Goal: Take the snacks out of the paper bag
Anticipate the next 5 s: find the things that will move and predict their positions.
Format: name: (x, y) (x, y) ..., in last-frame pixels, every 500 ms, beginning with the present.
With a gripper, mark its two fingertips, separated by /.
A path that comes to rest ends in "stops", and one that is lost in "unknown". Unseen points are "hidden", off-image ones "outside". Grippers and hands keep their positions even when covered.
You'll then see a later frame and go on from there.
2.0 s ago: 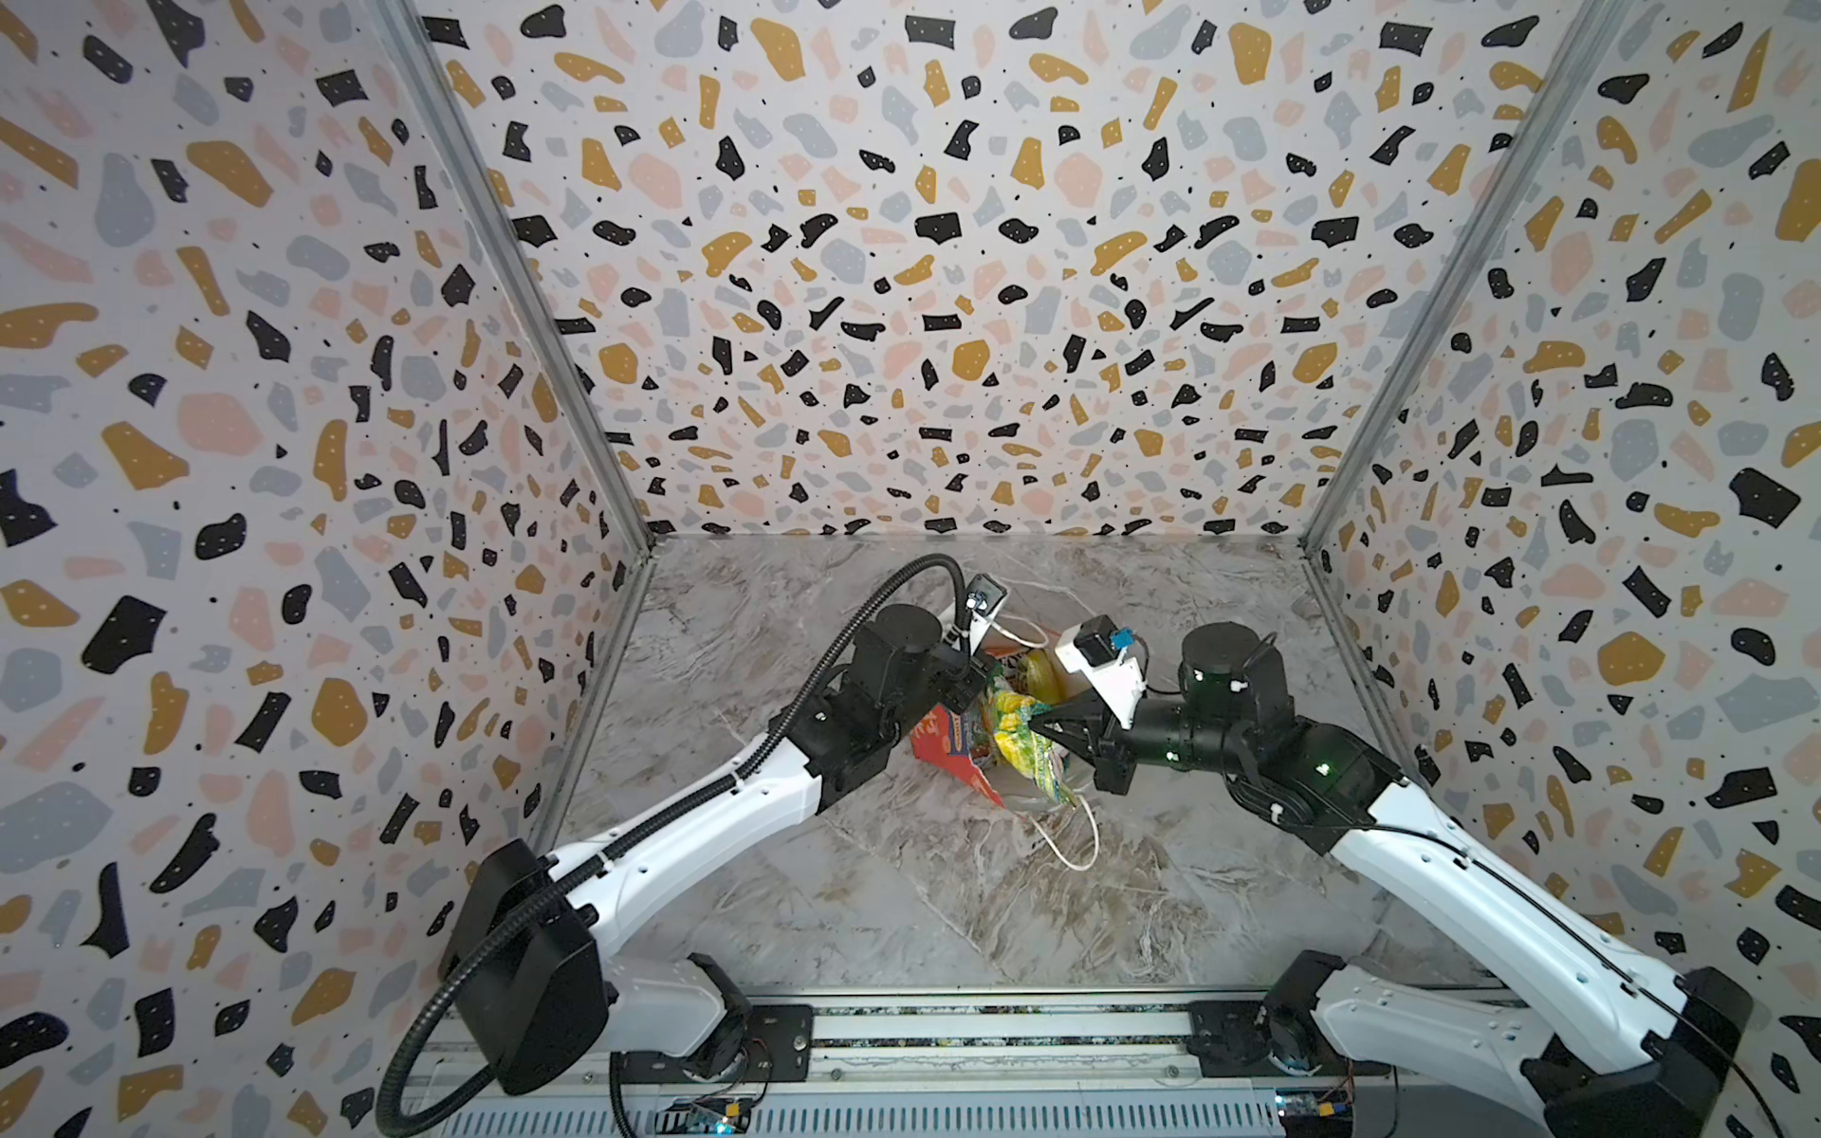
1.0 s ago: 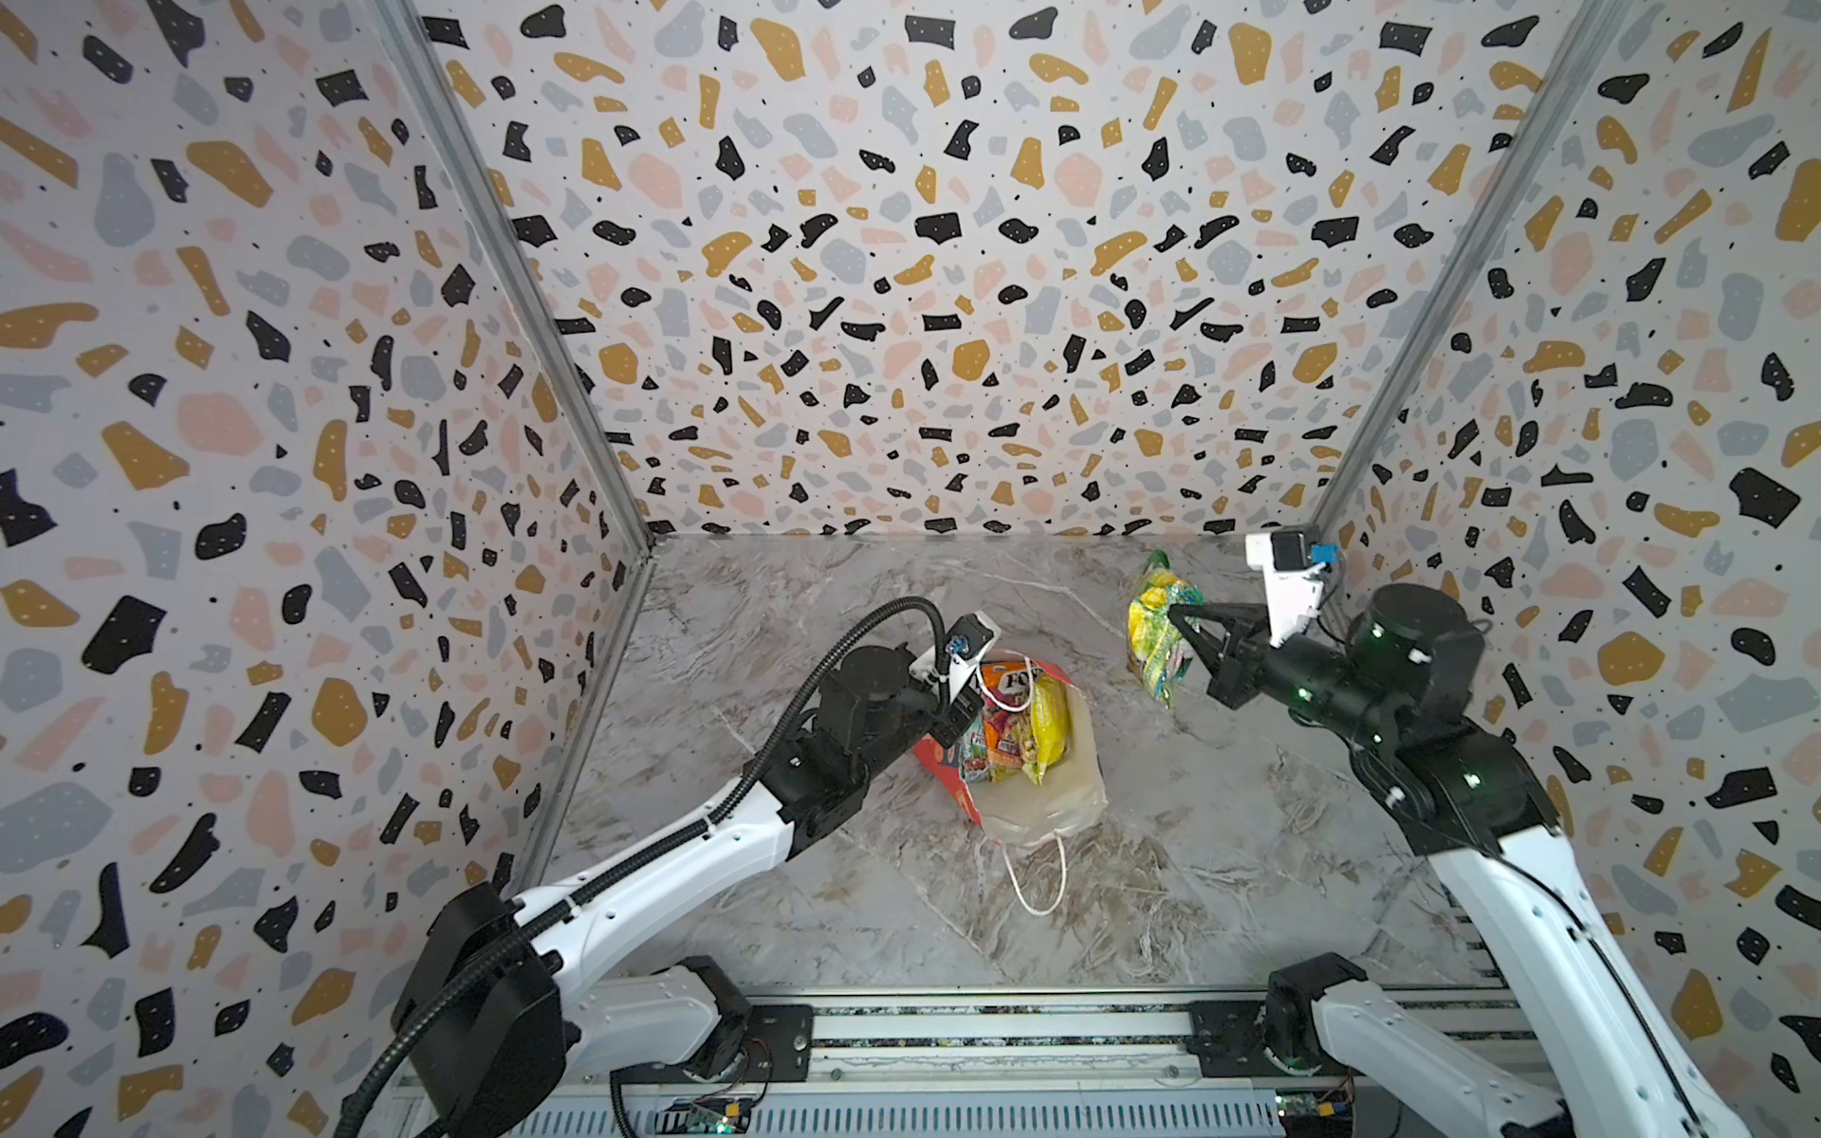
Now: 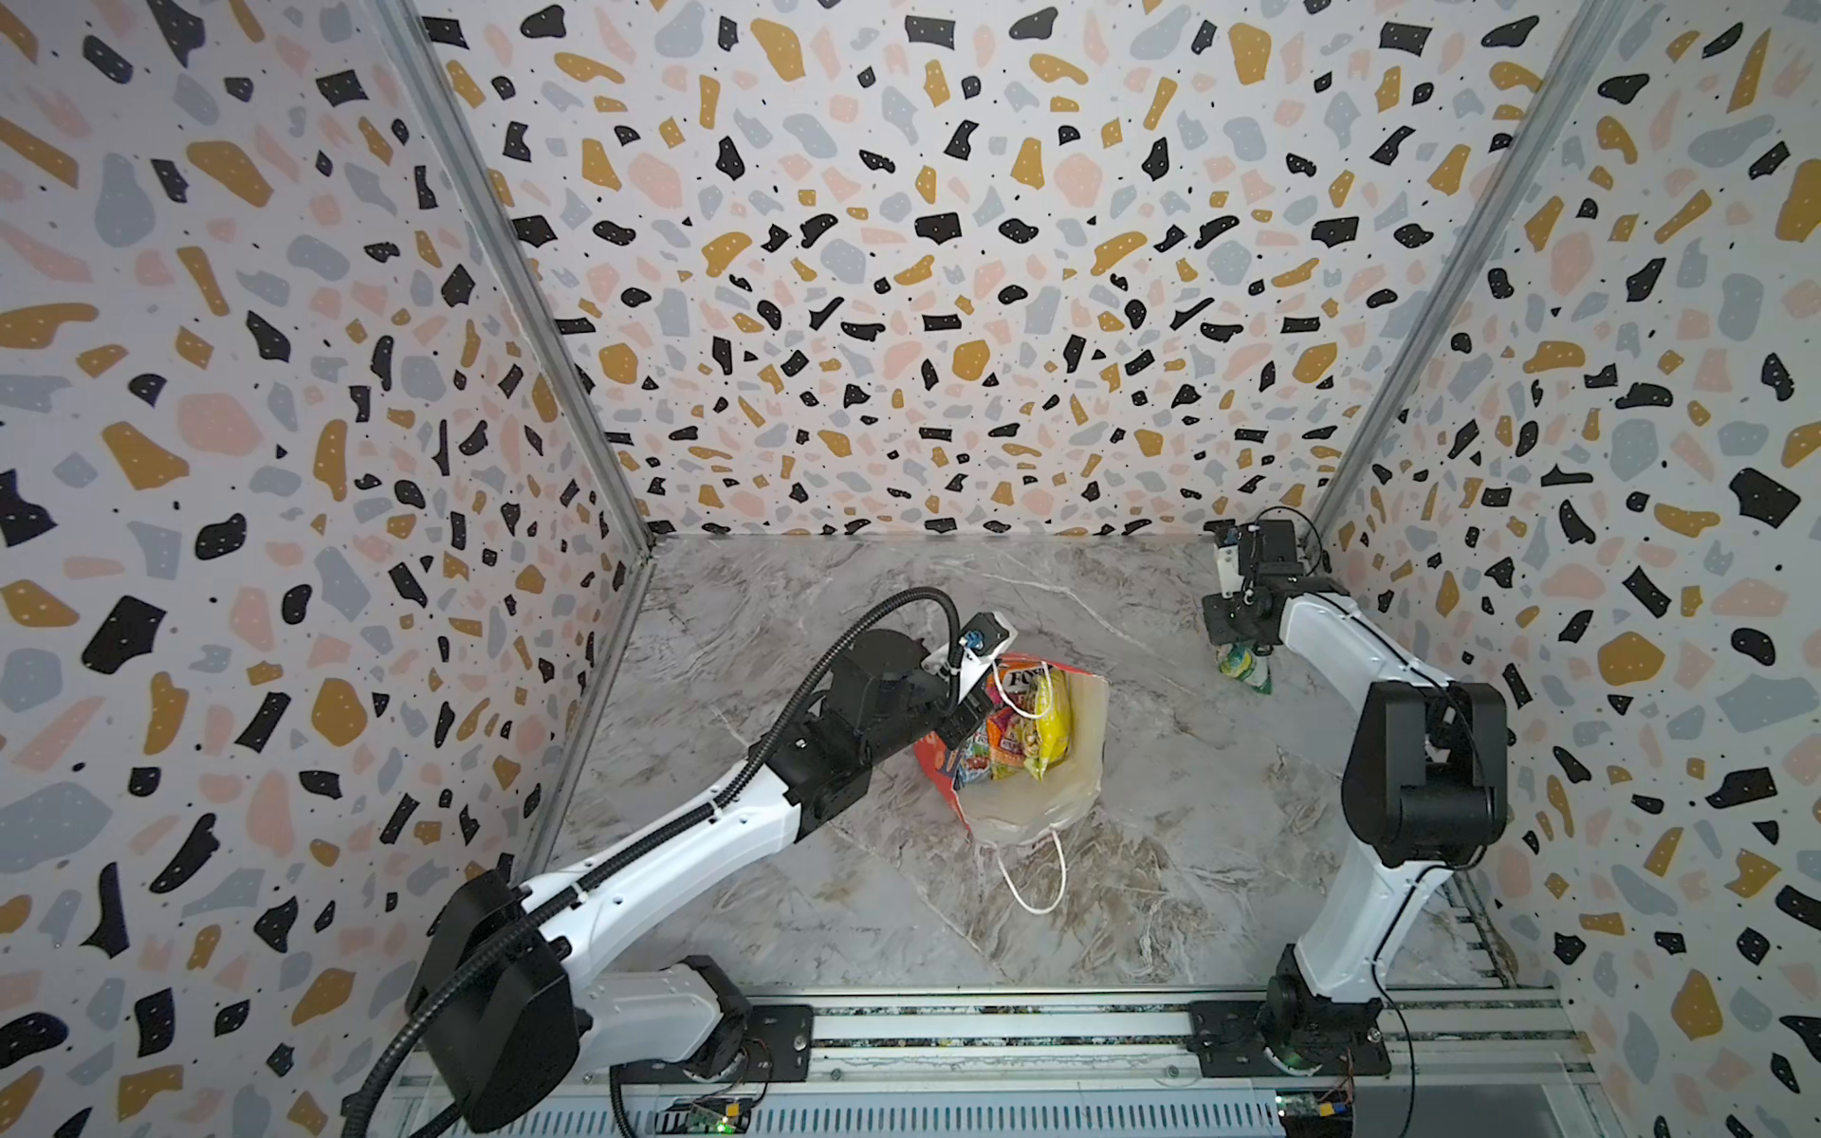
right gripper: (1221, 634)/(1232, 640) (1206, 628)/(1234, 636) (1203, 637)/(1227, 654) (1205, 643)/(1214, 671) (1195, 603)/(1198, 629) (1098, 680)/(1075, 697) (1060, 743)/(1039, 760) (1046, 753)/(1024, 766) (1046, 730)/(1020, 743) (1043, 716)/(1015, 729) (1041, 712)/(1014, 725)

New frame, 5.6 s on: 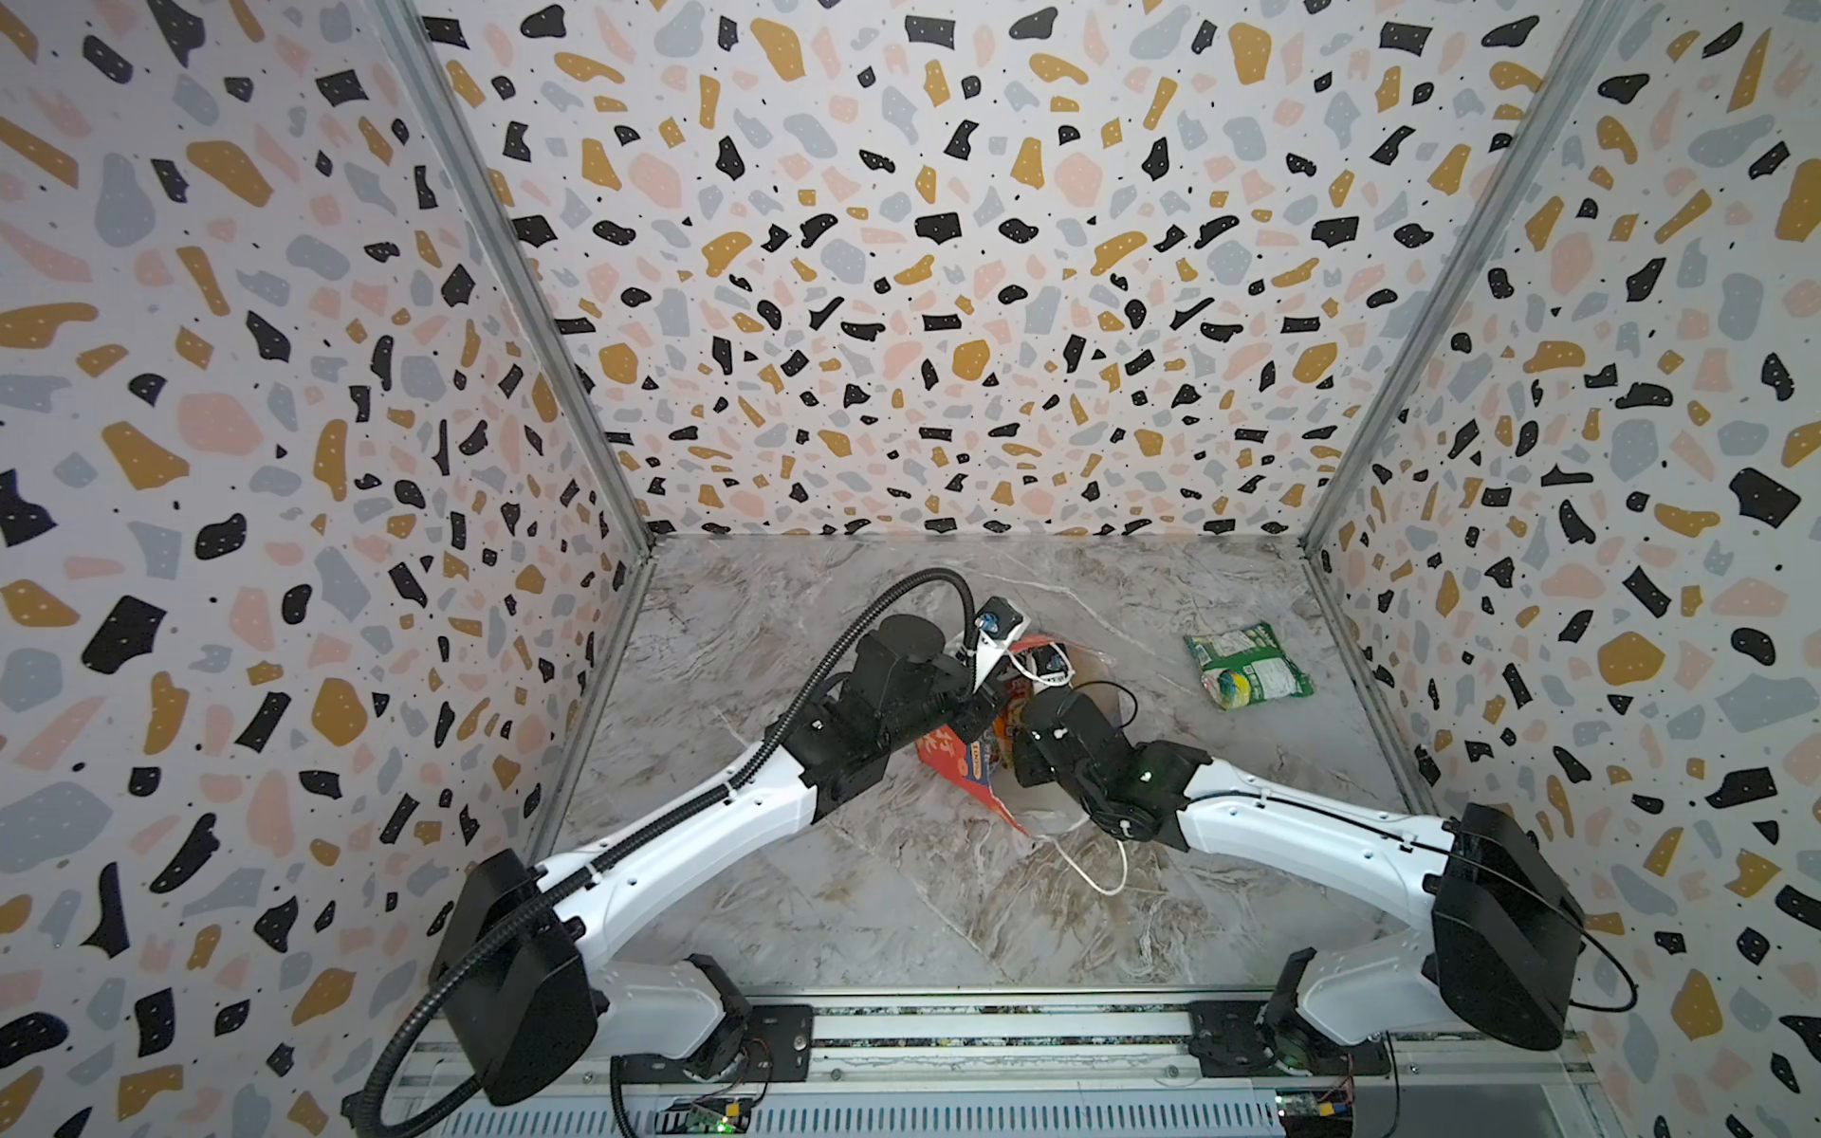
yellow snack packet: (1030, 711) (1030, 711) (1027, 711) (1024, 711) (1025, 709) (1025, 719) (1033, 737) (1090, 708) (1197, 604) (1209, 580) (1156, 630)
right gripper: (1039, 708)/(1013, 720) (1041, 717)/(1016, 728) (1039, 708)/(1013, 720) (1030, 714)/(1019, 720) (1033, 723)/(1025, 728) (1045, 736)/(1037, 743) (1062, 757)/(1054, 766) (1123, 747)/(1114, 756) (1217, 649)/(1210, 661) (1213, 607)/(1208, 618) (1155, 653)/(1149, 664)

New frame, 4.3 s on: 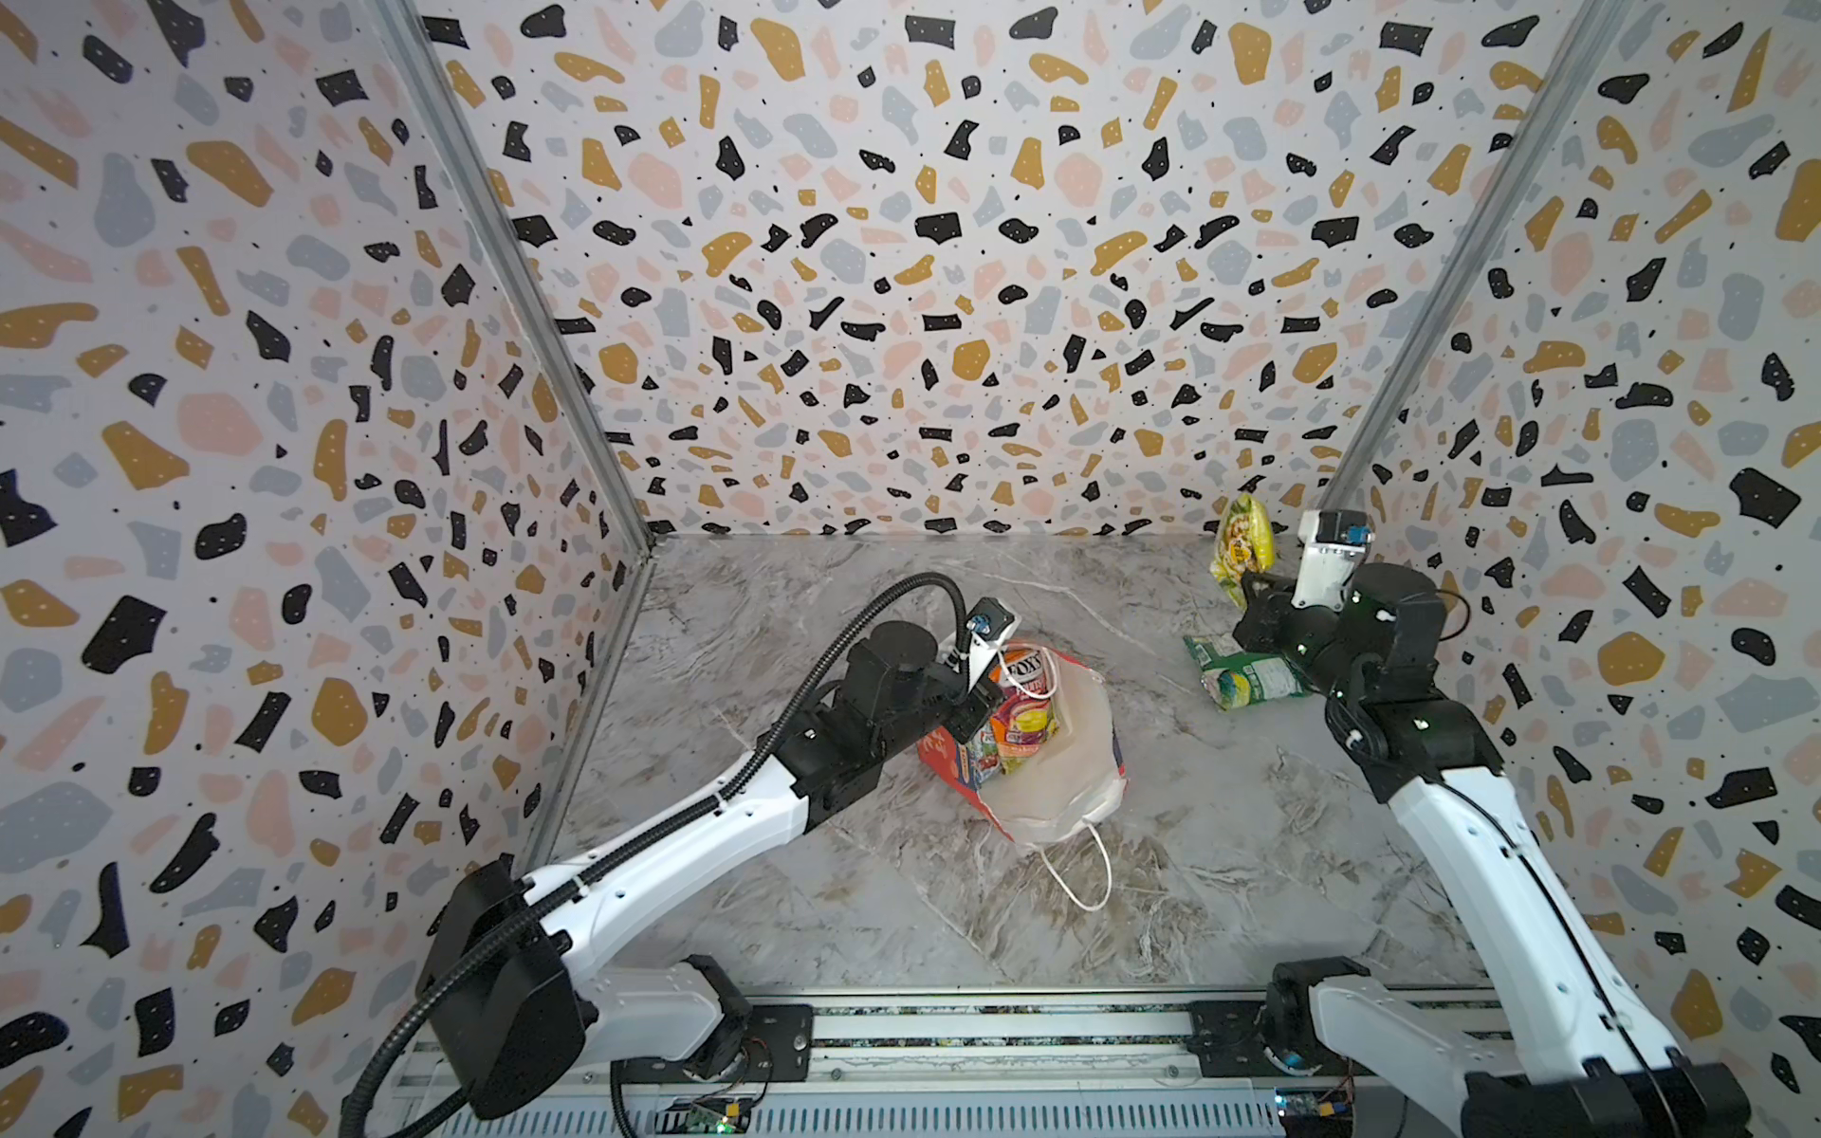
yellow snack packet: (1243, 549) (1158, 626) (1152, 637) hidden hidden (1172, 649) stops
right gripper: (1246, 578)/(1241, 589) (1164, 652)/(1158, 663) (1141, 654)/(1135, 666) (1136, 656)/(1130, 668) (1136, 657)/(1129, 670) (1154, 653)/(1141, 669) (1204, 597)/(1198, 621) (1190, 622)/(1185, 645) (1179, 638)/(1173, 661) (1178, 590)/(1175, 617) (1115, 680)/(1096, 694)

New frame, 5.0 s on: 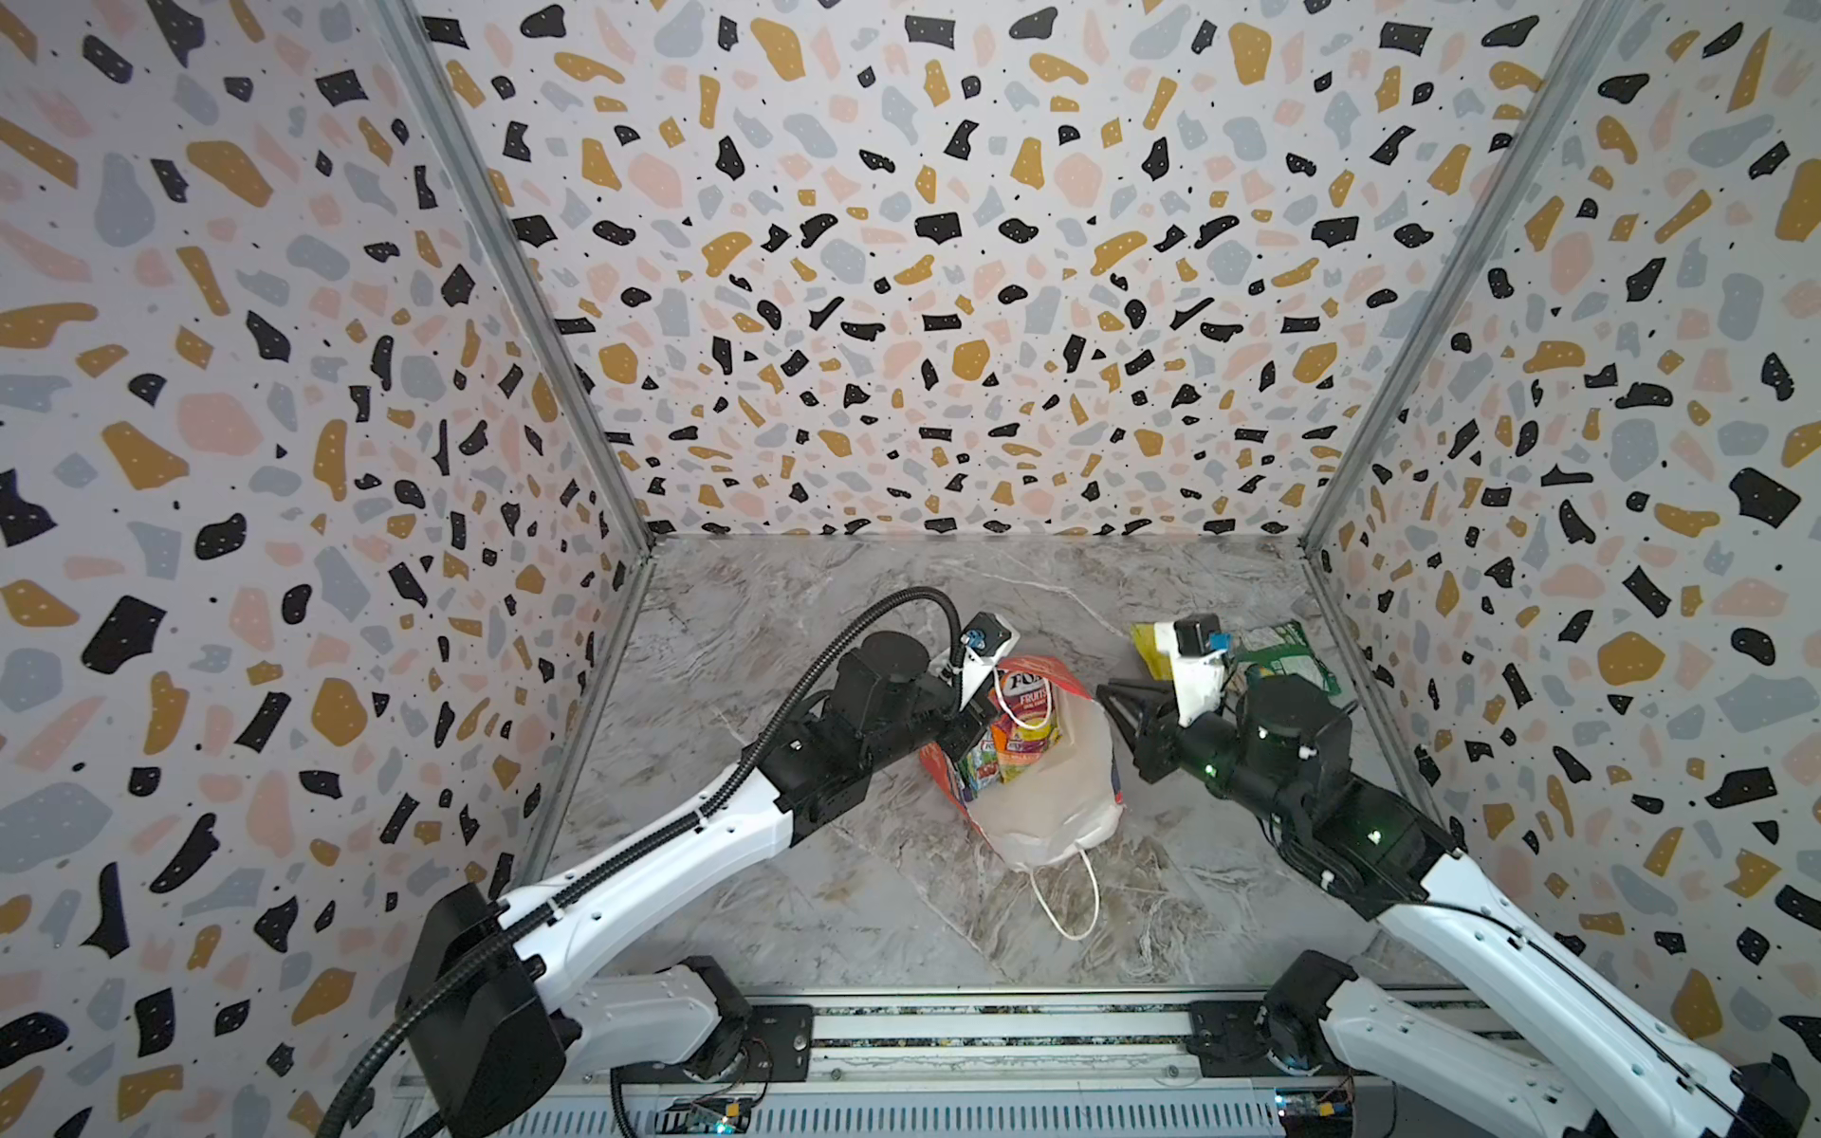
right gripper: (1115, 680)/(1096, 694) (1059, 797)/(1036, 814) (1033, 786)/(1010, 803) (1010, 765)/(984, 782) (1001, 761)/(975, 778) (992, 757)/(966, 774) (986, 754)/(962, 772) (994, 765)/(973, 782) (998, 776)/(984, 789) stops

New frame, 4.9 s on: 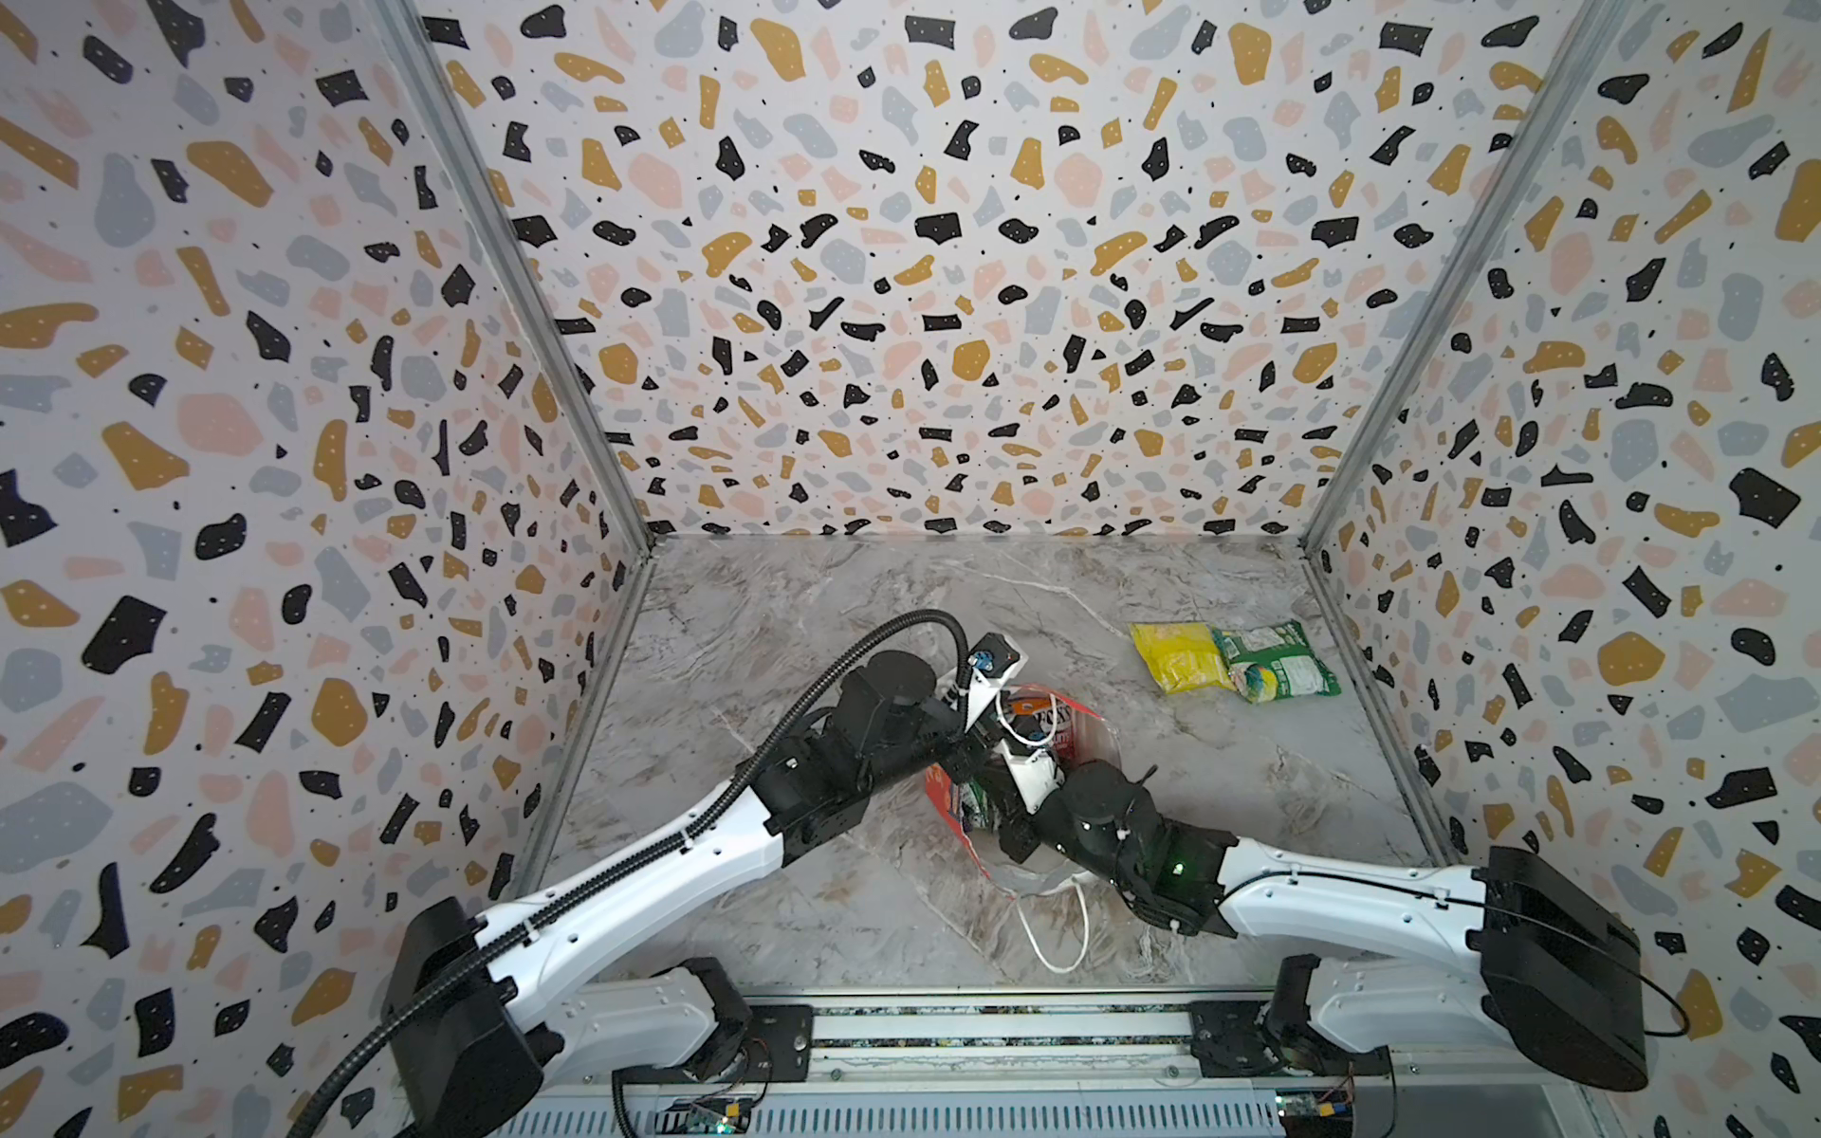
red paper bag with white handles: (1021, 788) (1021, 794) (1012, 780) (995, 747) (976, 709) (974, 702) (987, 723) (981, 740) stops
green Fox's candy packet: (976, 799) (979, 799) (991, 797) (1005, 749) (1020, 690) (1047, 657) (1084, 646) (1101, 649) (1098, 677) (1094, 691) (1096, 699)
left gripper: (976, 740)/(984, 748) (970, 737)/(979, 745) (966, 727)/(974, 736) (961, 683)/(969, 692) (955, 631)/(964, 639) (948, 628)/(957, 636) (939, 669)/(947, 677) (929, 707)/(937, 715) (925, 725)/(933, 734) stops
right gripper: (996, 788)/(987, 797) (1004, 791)/(996, 799) (1019, 789)/(1010, 797) (1027, 745)/(1020, 754) (1035, 691)/(1029, 702) (1061, 656)/(1056, 667) (1104, 637)/(1098, 649) (1115, 644)/(1109, 657) (1101, 677)/(1096, 691) (1097, 667)/(1092, 687) (1076, 636)/(1075, 661)

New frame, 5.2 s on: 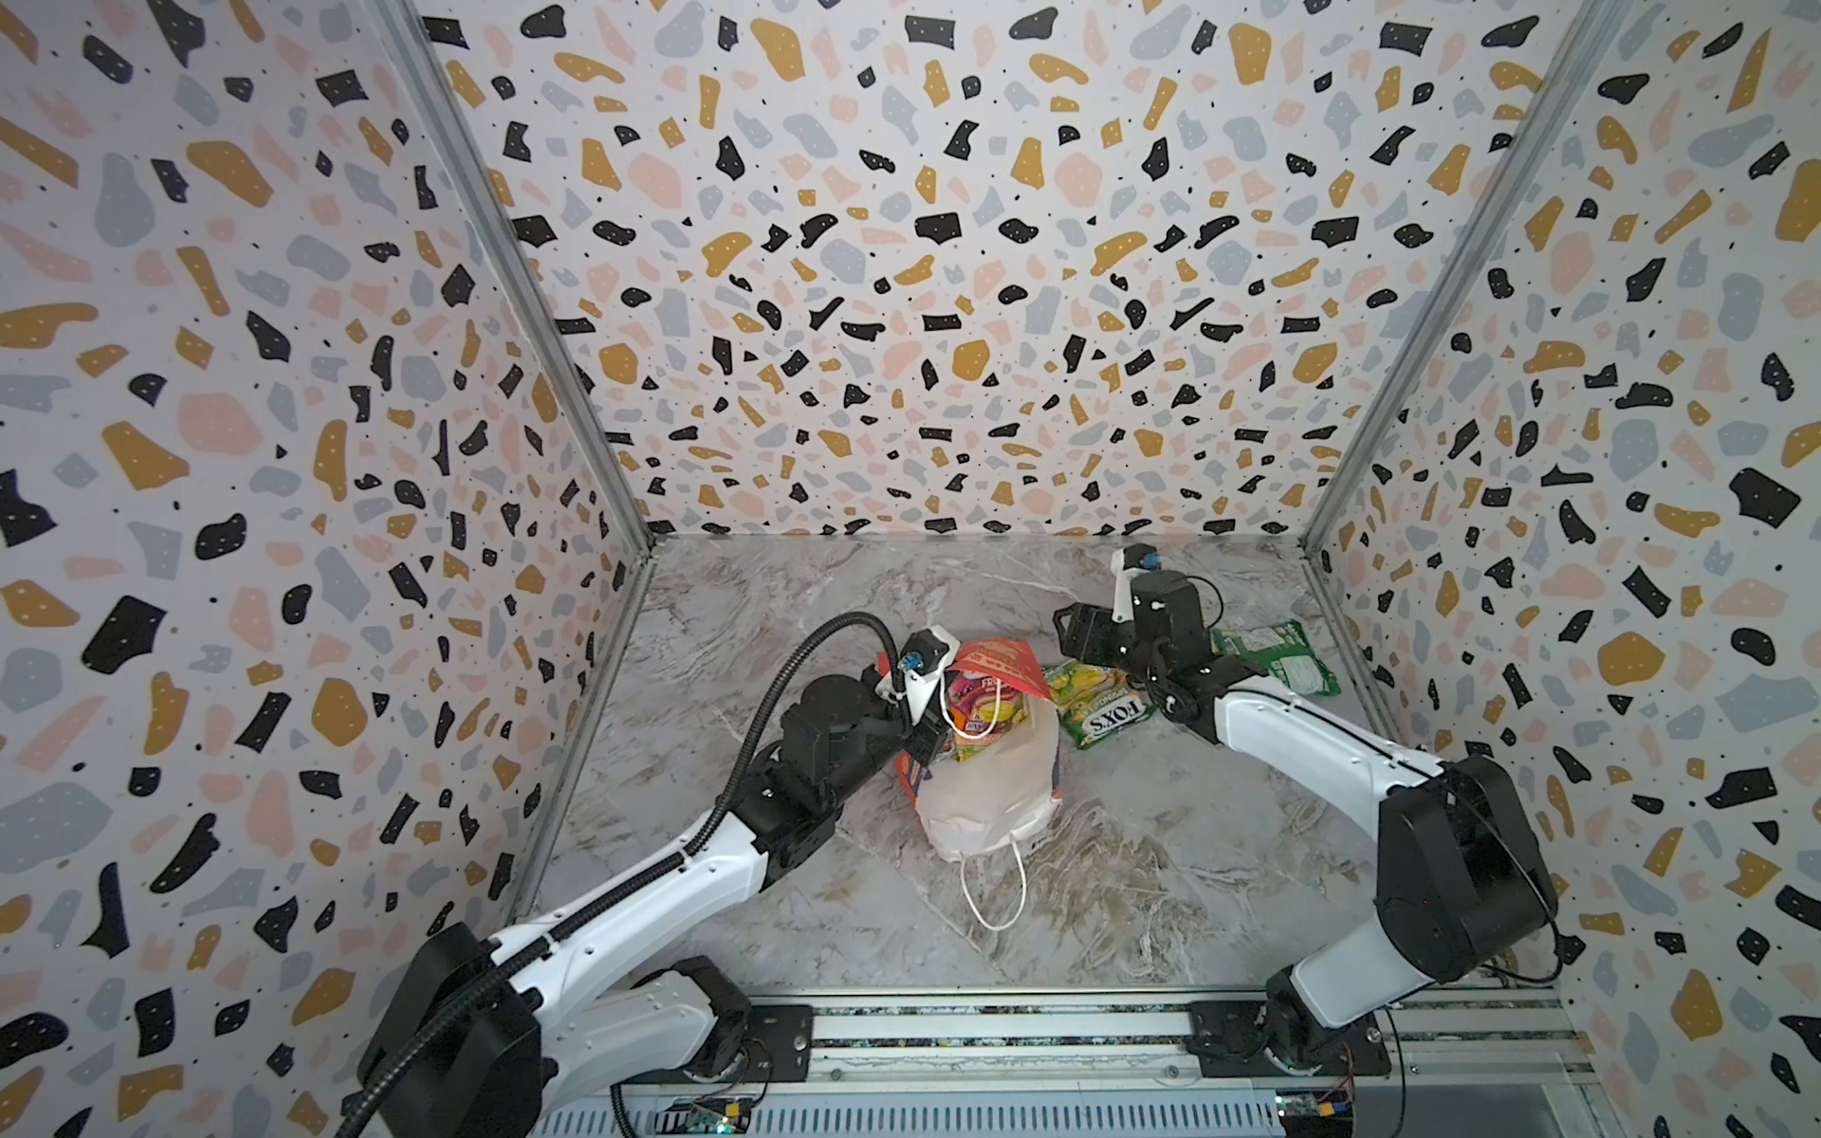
right gripper: (1059, 612)/(1061, 640) (1075, 686)/(1081, 711) (1064, 674)/(1076, 699) (1054, 661)/(1068, 690) (1042, 659)/(1058, 691) (1059, 669)/(1078, 695) (1070, 660)/(1087, 687) (1051, 649)/(1068, 682) (1050, 649)/(1067, 682) (1058, 654)/(1076, 684) (1072, 659)/(1089, 686)

